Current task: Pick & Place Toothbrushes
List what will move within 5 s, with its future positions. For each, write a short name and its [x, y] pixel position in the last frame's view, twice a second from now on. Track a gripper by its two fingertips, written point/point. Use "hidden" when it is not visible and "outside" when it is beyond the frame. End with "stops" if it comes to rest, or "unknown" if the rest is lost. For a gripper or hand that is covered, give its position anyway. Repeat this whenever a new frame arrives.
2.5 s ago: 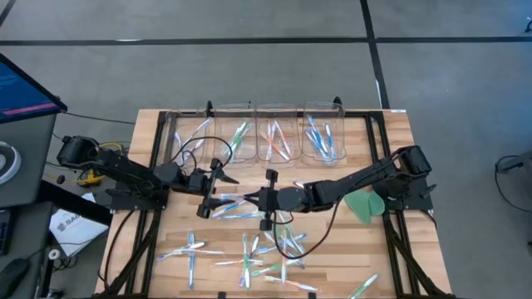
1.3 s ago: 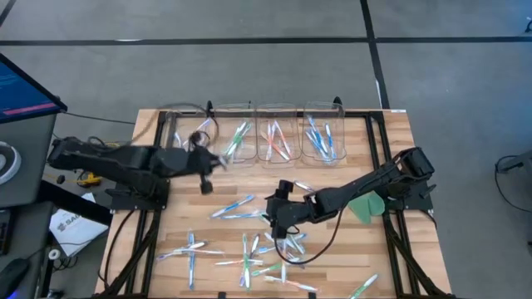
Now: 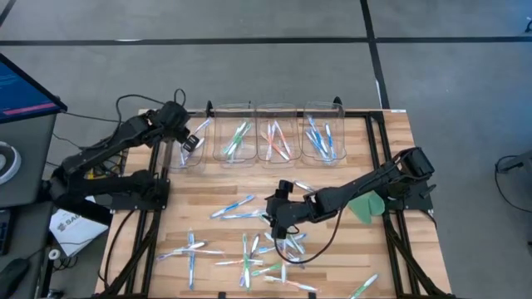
robot's right gripper: [263, 215]/[265, 200] [280, 253]/[281, 238] [286, 287]/[288, 272] outside outside [286, 283]/[287, 274] [295, 288]/[296, 280] [296, 295]/[298, 281] [299, 294]/[300, 280] [302, 290]/[302, 282] [311, 282]/[311, 281]

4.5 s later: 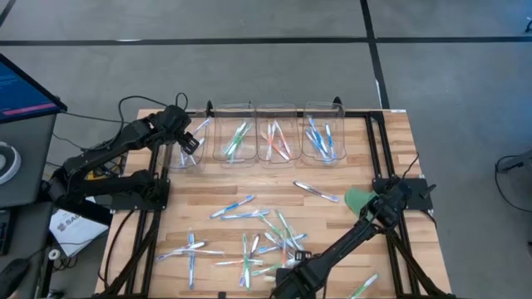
orange toothbrush: [291, 283] [291, 282] [291, 264] [278, 203] [276, 140] [278, 140] stops
orange toothbrush: [283, 254] [283, 252] [280, 245] [270, 230] stops
robot's right gripper: [302, 290]/[302, 282] [311, 282]/[311, 281] [308, 261]/[308, 261] [280, 184]/[280, 183] [287, 129]/[287, 128] [285, 134]/[286, 133] [279, 136]/[289, 129] [280, 183]/[287, 173] [282, 213]/[288, 201] [287, 217]/[293, 206] [282, 221]/[288, 210]

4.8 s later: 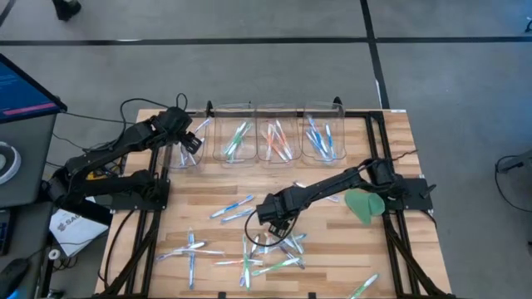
green toothbrush: [290, 230] [290, 230] [295, 225] [300, 221] [304, 219] [298, 220] [281, 225] [259, 229] [235, 229] [230, 220] [228, 218]
robot's left gripper: [184, 128]/[192, 134] [184, 128]/[192, 134] [184, 128]/[192, 134] [184, 128]/[192, 134] [185, 129]/[192, 134] [217, 139]/[220, 145] [229, 156]/[226, 165] [230, 193]/[225, 204] [239, 213]/[232, 223] stops
robot's right gripper: [282, 220]/[288, 209] [282, 218]/[286, 209] [283, 213]/[283, 212] [284, 212]/[284, 212] [297, 205]/[297, 205] [287, 202]/[287, 202] [273, 190]/[273, 190] [248, 221]/[248, 221] [230, 228]/[230, 228] [227, 216]/[227, 216] [228, 212]/[228, 212]

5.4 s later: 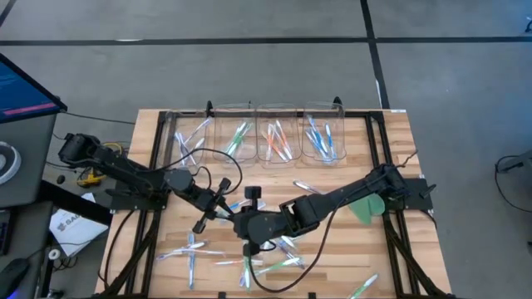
green toothbrush: [227, 217] [230, 207] [232, 192] [232, 168] [232, 144] [233, 140] stops
robot's left gripper: [238, 220]/[237, 220] [238, 218]/[238, 219] [240, 179]/[240, 180] [234, 131]/[234, 132] [231, 123]/[233, 129] [230, 122]/[233, 130] [229, 167]/[229, 176] [223, 196]/[222, 204] [216, 208]/[214, 216] stops
robot's right gripper: [229, 218]/[230, 217] [239, 222]/[240, 206] [278, 202]/[286, 187] [278, 198]/[287, 183] [278, 196]/[286, 181] [277, 196]/[286, 182] [277, 196]/[286, 182] [277, 196]/[286, 182] stops

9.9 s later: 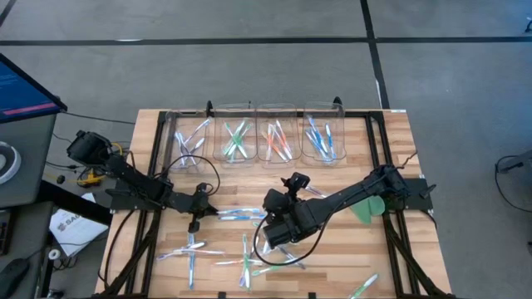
blue toothbrush: [237, 211] [237, 211] [237, 211] [237, 211] [237, 211] [237, 211] [239, 205] [239, 202] [238, 201] stops
robot's left gripper: [216, 214]/[216, 214] [217, 214]/[216, 214] [217, 214]/[216, 214] [217, 214]/[217, 214] [217, 214]/[217, 214] [217, 214]/[217, 214] [219, 210]/[219, 211] [221, 203]/[221, 204] stops
robot's right gripper: [274, 191]/[282, 178] [274, 191]/[282, 178] [274, 191]/[282, 178] [274, 190]/[282, 177] [274, 190]/[282, 177] [274, 190]/[281, 177] [274, 191]/[282, 178] [280, 184]/[291, 173] [299, 191]/[309, 176] [322, 192]/[332, 180] [311, 201]/[320, 188]

